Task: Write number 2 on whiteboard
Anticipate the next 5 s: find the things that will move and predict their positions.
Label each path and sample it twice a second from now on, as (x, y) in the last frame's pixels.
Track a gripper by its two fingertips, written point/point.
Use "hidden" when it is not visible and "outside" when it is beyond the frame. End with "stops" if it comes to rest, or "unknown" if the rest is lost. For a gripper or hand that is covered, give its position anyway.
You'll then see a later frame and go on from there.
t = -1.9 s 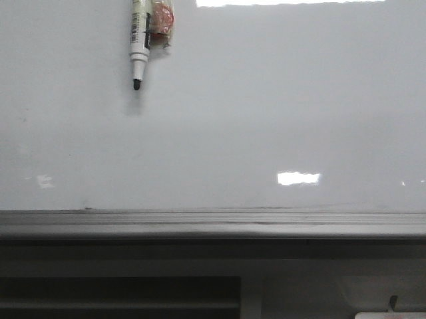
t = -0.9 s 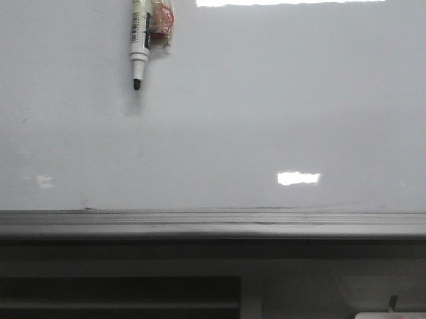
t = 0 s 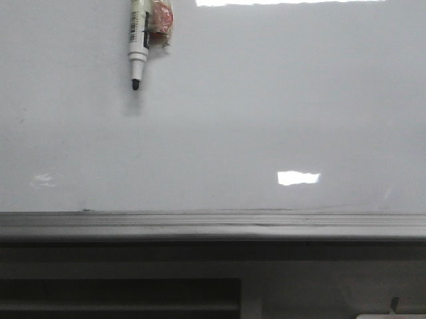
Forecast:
white marker with taped red magnet: (142, 28) (142, 28) (143, 28) (145, 28) (148, 28) (201, 44) (231, 52) (233, 39) (230, 41) (261, 10) (297, 20)
left gripper: outside outside outside outside (161, 13)/(145, 9) (203, 48)/(188, 33) (226, 70)/(212, 48) (238, 52)/(222, 31) (249, 47)/(230, 26) outside outside
right gripper: outside outside outside outside outside outside (363, 3)/(370, 12) (297, 13)/(309, 33) (284, 10)/(292, 25) outside (341, 5)/(356, 19)

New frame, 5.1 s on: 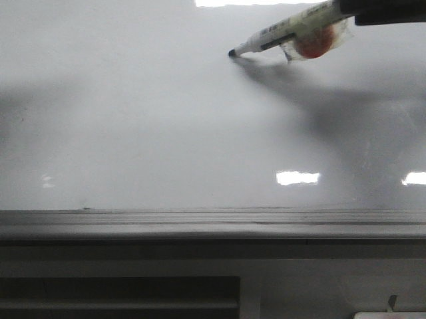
white marker with taped red magnet: (304, 25) (334, 21) (326, 128) (361, 137) (376, 132) (309, 26) (230, 4) (197, 4) (194, 4) (197, 9) (157, 8)
left gripper: outside outside outside outside outside outside outside outside (238, 12)/(214, 1) (231, 19)/(211, 4) (188, 11)/(169, 2)
right gripper: (341, 5)/(356, 19) (378, 3)/(394, 15) (372, 109)/(387, 129) outside outside outside outside outside outside outside outside

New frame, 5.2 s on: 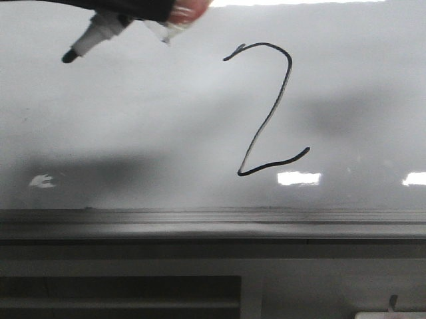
white marker with taped red magnet: (141, 8) (134, 29) (128, 50) (133, 52) (138, 55) stops
left gripper: (170, 8)/(152, 1) (156, 35)/(138, 16) (141, 61)/(124, 30) (146, 59)/(123, 33) (142, 53)/(107, 30) outside outside outside outside outside outside

